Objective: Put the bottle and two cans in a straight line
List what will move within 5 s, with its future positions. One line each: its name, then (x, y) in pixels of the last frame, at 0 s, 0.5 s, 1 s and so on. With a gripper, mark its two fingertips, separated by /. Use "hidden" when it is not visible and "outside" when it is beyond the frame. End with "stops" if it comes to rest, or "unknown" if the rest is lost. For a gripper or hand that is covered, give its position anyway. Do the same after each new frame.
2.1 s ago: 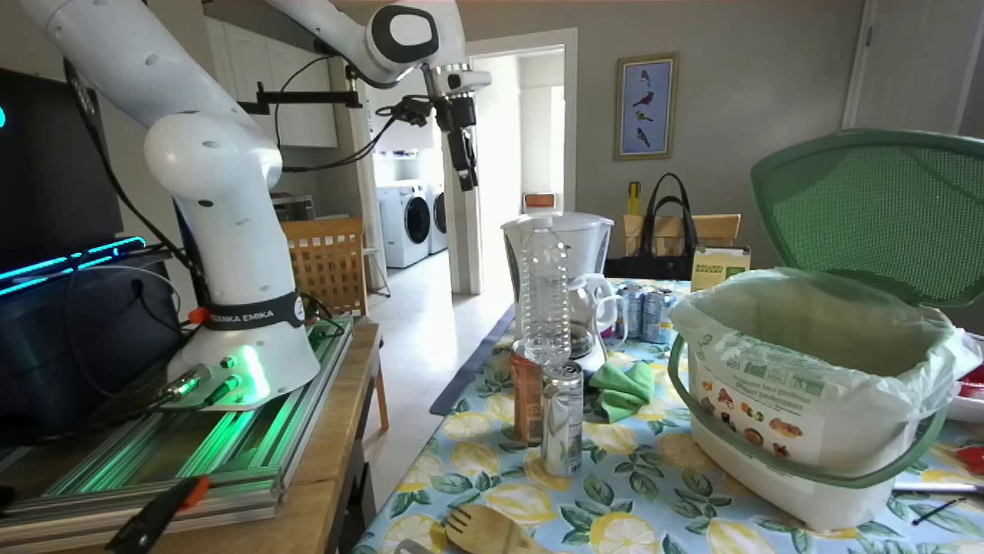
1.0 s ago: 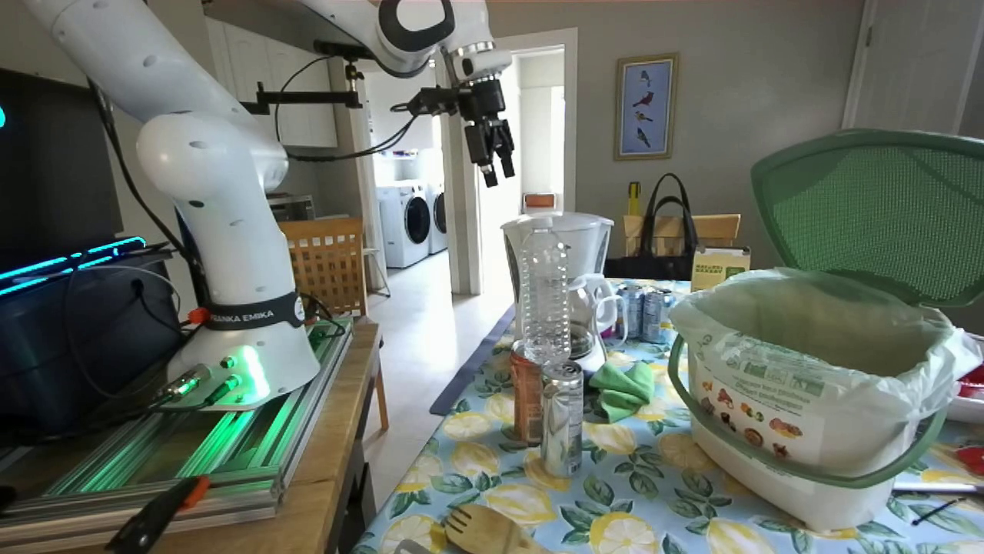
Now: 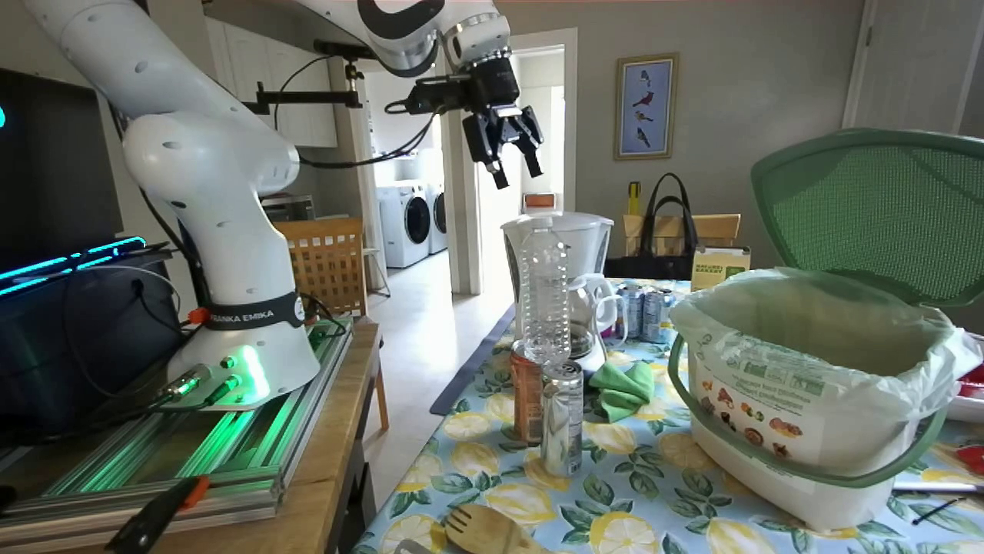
clear plastic bottle: (544, 292) (544, 292) (544, 292) (544, 292) (544, 292) (544, 292) (548, 291) (553, 285) (566, 266) (573, 269) (577, 304)
gripper: (507, 187)/(538, 176) (513, 185)/(545, 174) (518, 191)/(548, 180) (523, 208)/(547, 199) (532, 223)/(552, 216) (543, 232)/(554, 227) (549, 230)/(555, 227) (553, 223)/(559, 221) (561, 196)/(567, 194) (557, 191)/(568, 188) (564, 209)/(579, 202)

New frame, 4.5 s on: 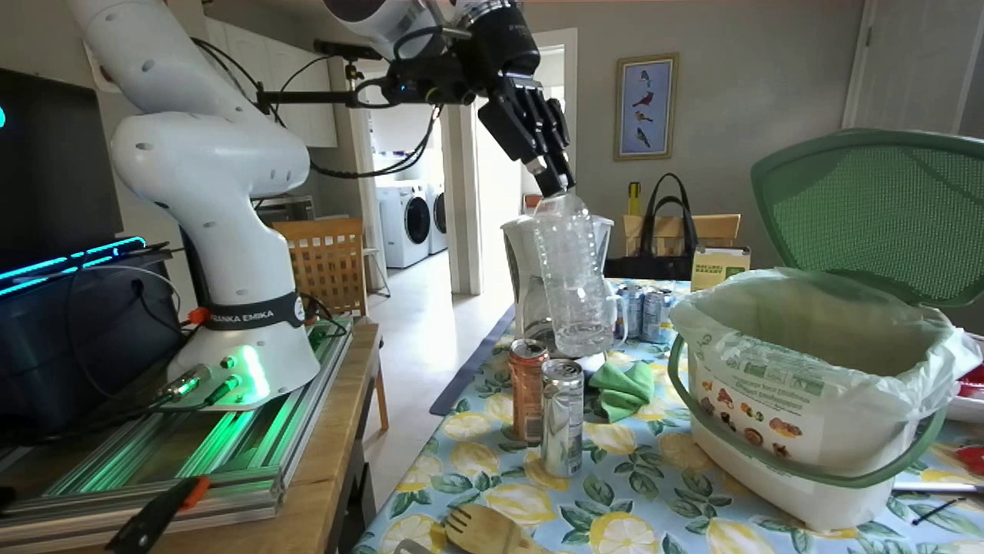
clear plastic bottle: (573, 269) (578, 307) (582, 344) (575, 385) (576, 409) (574, 426) (568, 439) (567, 445) (568, 449) stops
gripper: (557, 192)/(569, 188) (565, 212)/(580, 204) (568, 271)/(585, 261) (562, 325)/(579, 314) (566, 349)/(583, 336) (565, 366)/(581, 353) (557, 386)/(574, 374) (557, 397)/(574, 384) (554, 397)/(590, 370) (569, 362)/(613, 327) (573, 330)/(613, 300)

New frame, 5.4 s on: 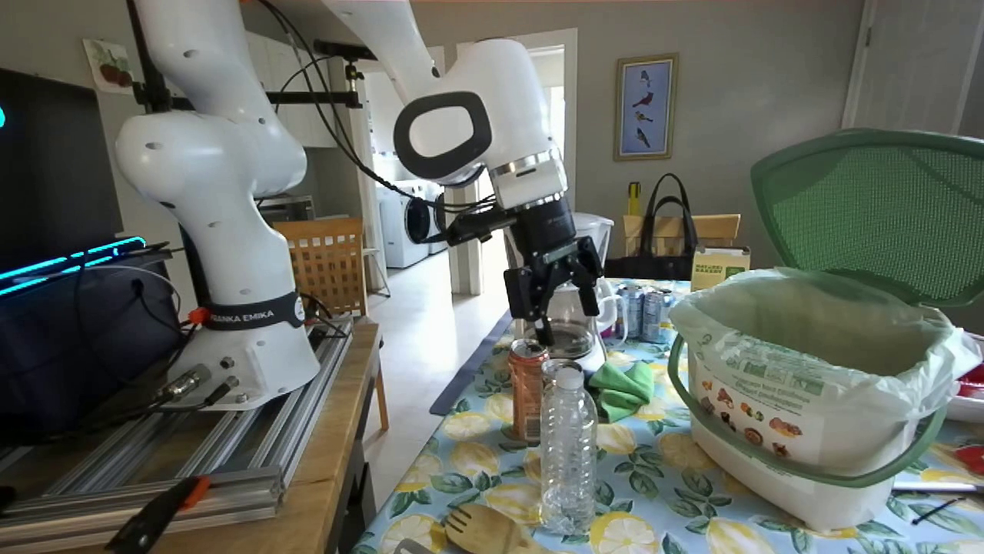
silver can: (563, 419) (563, 419) (563, 419) (563, 419) (563, 419) (563, 419) (563, 419) (563, 419) (578, 395) (596, 366) (616, 319)
gripper: (550, 343)/(591, 316) (533, 359)/(575, 334) (526, 371)/(567, 345) (530, 380)/(560, 359) (548, 377)/(560, 368) (543, 376)/(570, 355) (542, 373)/(575, 347) (543, 383)/(572, 358) (556, 378)/(576, 360) (578, 327)/(597, 311) (590, 262)/(614, 248)

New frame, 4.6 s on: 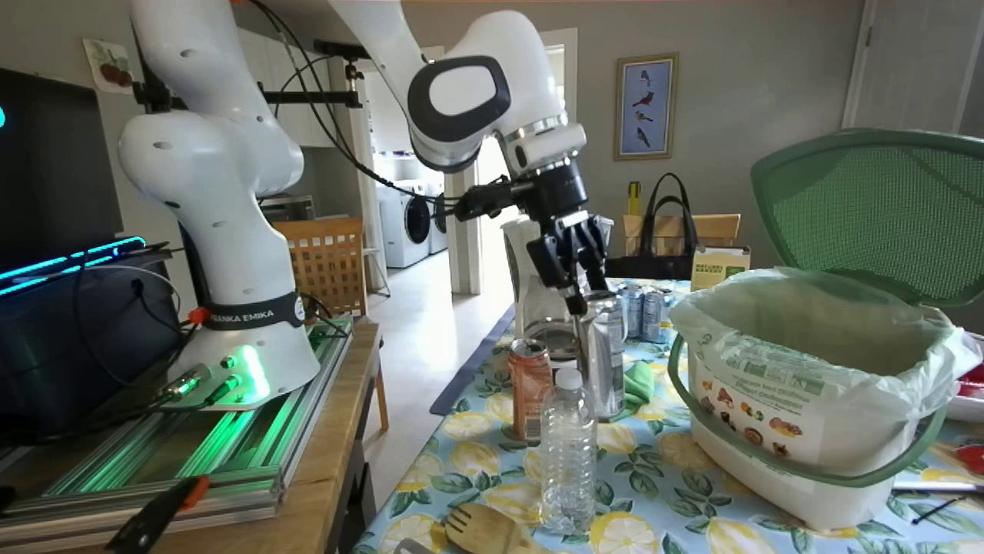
silver can: (600, 360) (620, 309) (626, 305) (621, 334) (610, 377) (614, 401) (623, 416) (631, 431) (632, 439) (636, 449) (644, 466)
gripper: (581, 313)/(601, 297) (593, 254)/(617, 240) (590, 249)/(623, 234) (579, 279)/(620, 257) (571, 325)/(617, 300) (563, 363)/(613, 337) (581, 379)/(632, 352) (592, 384)/(642, 357) (591, 387)/(642, 361) (597, 400)/(646, 374) (606, 418)/(656, 393)

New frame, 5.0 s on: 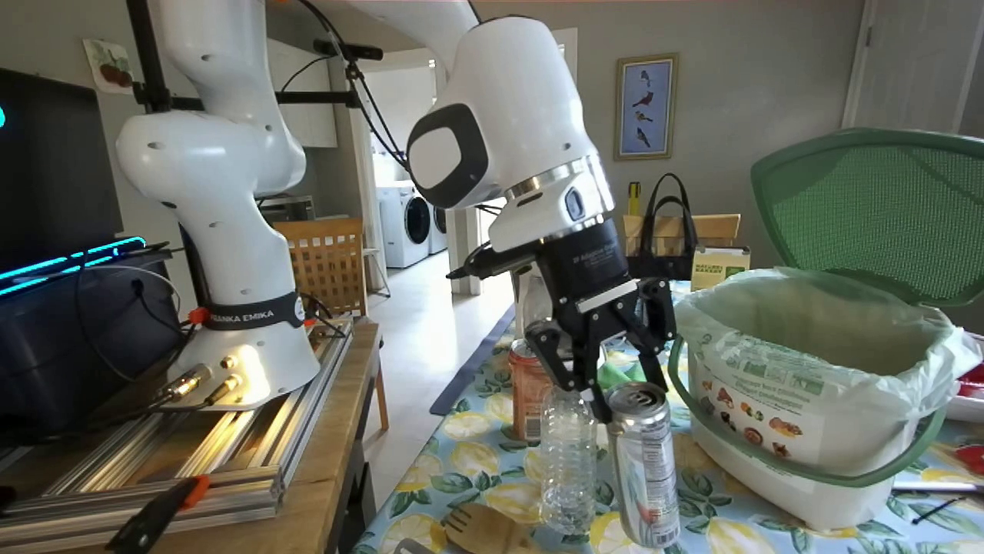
silver can: (644, 466) (649, 494) (656, 504) (665, 502) stops
gripper: (606, 418)/(656, 393) (612, 445)/(663, 420) (616, 461)/(665, 437) (611, 468)/(678, 434) (614, 462)/(688, 424) (622, 448)/(693, 408) (609, 412)/(671, 375) (589, 391)/(643, 355) (561, 393)/(611, 359) (553, 395)/(593, 368) (561, 395)/(576, 383)

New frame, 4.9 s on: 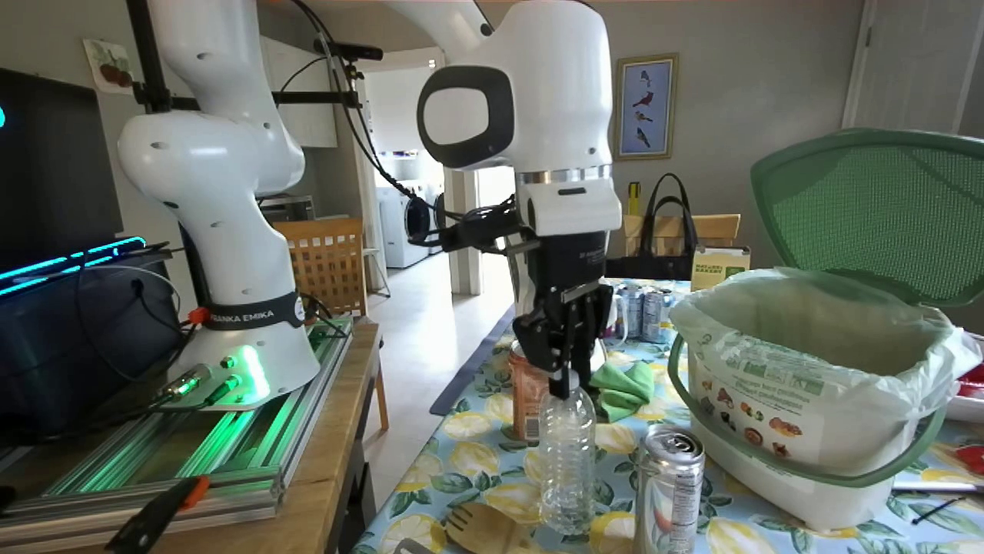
clear plastic bottle: (567, 454) (566, 450) (571, 430) (572, 418) (568, 414) stops
gripper: (559, 396)/(580, 381) (562, 392)/(577, 380) (571, 371)/(583, 361) (570, 362)/(580, 352) (566, 359)/(575, 349) (562, 358)/(571, 348) (557, 359)/(576, 340) (581, 351)/(607, 321) (618, 372)/(651, 333) (636, 422)/(670, 378) (651, 440)/(681, 395)

